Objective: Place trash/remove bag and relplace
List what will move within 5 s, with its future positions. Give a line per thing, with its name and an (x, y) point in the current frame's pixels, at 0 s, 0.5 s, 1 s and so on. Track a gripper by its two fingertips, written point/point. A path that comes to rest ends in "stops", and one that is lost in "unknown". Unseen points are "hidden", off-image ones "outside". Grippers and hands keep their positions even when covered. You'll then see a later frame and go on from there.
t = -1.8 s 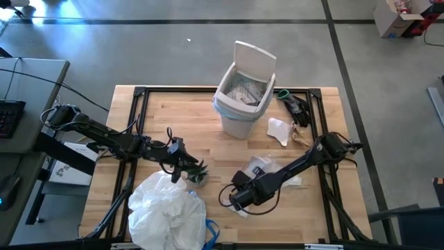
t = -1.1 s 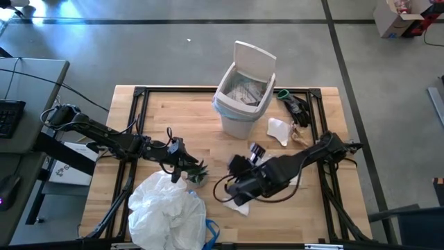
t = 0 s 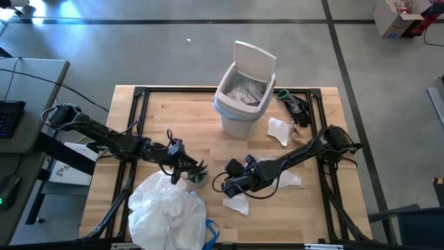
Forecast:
robot's right gripper: (229, 174)/(229, 174) (227, 176)/(228, 175) (227, 175)/(227, 175) (223, 171)/(223, 171) (217, 135)/(217, 135) (236, 81)/(236, 81) (242, 86)/(242, 86) (241, 86)/(248, 82) (230, 125)/(236, 118) (228, 184)/(232, 176) (225, 203)/(230, 196)

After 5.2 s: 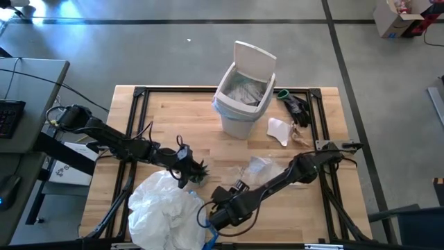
crumpled white tissue: hidden hidden (237, 204) (235, 201) (234, 198) (232, 194) (227, 188) (226, 170) (228, 146) (230, 122) (232, 104)
robot's left gripper: (204, 170)/(204, 173) (203, 171)/(203, 174) (203, 171)/(203, 175) (204, 172)/(203, 176) (204, 172)/(203, 176) (203, 173)/(203, 177) (204, 173)/(203, 176) (205, 172)/(205, 175) (207, 177)/(206, 181) (204, 185)/(202, 188) (201, 190)/(199, 193)
robot's right gripper: (223, 203)/(228, 196) (229, 207)/(234, 201) (236, 219)/(240, 212) (239, 209)/(242, 203) (238, 204)/(238, 203) (236, 199)/(236, 199) (231, 194)/(231, 194) (231, 185)/(231, 185) (231, 161)/(231, 161) (237, 126)/(237, 126) (244, 93)/(244, 93)

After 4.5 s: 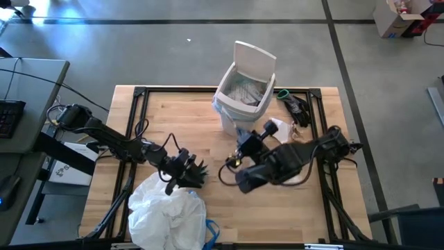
crumpled white tissue: (230, 122) (232, 104) (233, 86) (235, 86) (237, 92) stops
robot's left gripper: (204, 185)/(202, 188) (201, 190)/(199, 193) (200, 192)/(198, 195) (201, 192)/(199, 195) (204, 184)/(202, 187) (217, 173)/(216, 176) (232, 181)/(231, 184) (231, 180)/(231, 183) (229, 180)/(229, 180) (234, 179)/(234, 179) (235, 167)/(235, 167)
robot's right gripper: (237, 126)/(237, 126) (244, 93)/(244, 93) (247, 84)/(247, 84) (249, 87)/(251, 86) (242, 92)/(250, 86) (234, 160)/(240, 152) (247, 212)/(252, 203) (250, 219)/(255, 211) stops

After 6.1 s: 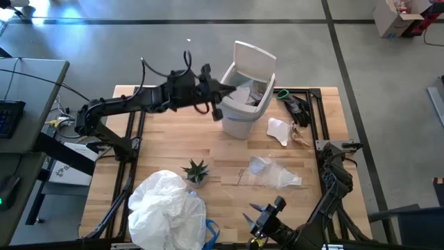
small clear zip bag: (234, 176) (234, 176) (234, 176) (234, 176) (234, 176) (234, 176) (234, 176) (234, 176) (234, 176) (233, 176) (233, 165)
robot's left gripper: (235, 87)/(235, 87) (235, 89)/(235, 92) (228, 93)/(230, 101) (200, 113)/(201, 121) (189, 117)/(189, 124) (188, 120)/(188, 128) (188, 120)/(189, 128) (188, 120)/(189, 128) (188, 124)/(188, 131) (186, 125)/(186, 133) (185, 129)/(185, 137)
robot's right gripper: (244, 212)/(250, 204) (243, 211)/(249, 203) (243, 213)/(248, 207) (232, 188)/(236, 183) (245, 170)/(250, 166) (245, 180)/(248, 175) (242, 187)/(245, 182) (242, 182)/(244, 176) (241, 183)/(243, 180) (238, 182)/(238, 182) (230, 168)/(230, 168)

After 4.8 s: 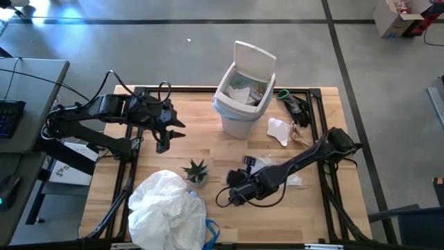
small clear zip bag: (233, 175) (235, 143) (245, 99) hidden hidden (244, 92) stops
large clear plastic wrapper: (273, 173) (273, 173) (273, 173) (273, 173) (273, 173) (273, 173) (273, 173) (272, 173) (265, 173) (250, 179) (248, 180)
translucent plastic scrap: (266, 171) hidden (266, 171) (266, 171) (266, 171) (266, 171) (266, 171) (265, 171) (260, 172) (246, 179) (245, 180)
robot's left gripper: (185, 127)/(185, 134) (184, 135)/(184, 142) (182, 146)/(181, 154) (181, 151)/(180, 159) (181, 154)/(180, 162) (197, 164)/(195, 172) (221, 182)/(218, 190) (231, 186)/(229, 194) (231, 195)/(229, 202) stops
robot's right gripper: (233, 176)/(233, 176) (232, 142)/(232, 142) (254, 94)/(254, 94) (248, 93)/(249, 91) (245, 92)/(250, 87) (246, 102)/(252, 95) (260, 166)/(265, 159) (279, 184)/(284, 181) (266, 180)/(270, 177) (250, 180)/(254, 176) (253, 177)/(258, 173)

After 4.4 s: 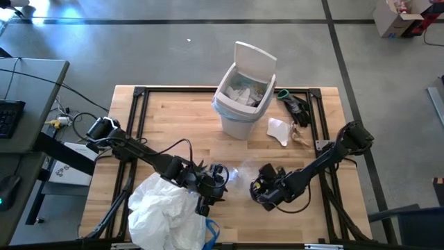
translucent plastic scrap: (246, 179) (245, 180) (244, 181) (245, 183) (244, 183) (240, 178) (234, 149) (241, 94) (246, 92) stops
robot's left gripper: (227, 192)/(225, 200) (228, 194)/(226, 201) (234, 193)/(232, 199) (235, 192)/(234, 197) (234, 198)/(234, 198) (237, 191)/(237, 191) (238, 155)/(238, 155) (246, 94)/(246, 94) (247, 90)/(247, 90) (248, 92)/(249, 98) (234, 103)/(232, 110)
robot's right gripper: (253, 180)/(258, 177) (250, 176)/(255, 173) (263, 197)/(267, 193) (269, 203)/(274, 199) (269, 200)/(274, 196) (268, 199)/(273, 195) (266, 196)/(270, 192) (259, 193)/(264, 189) (255, 192)/(259, 188) stops

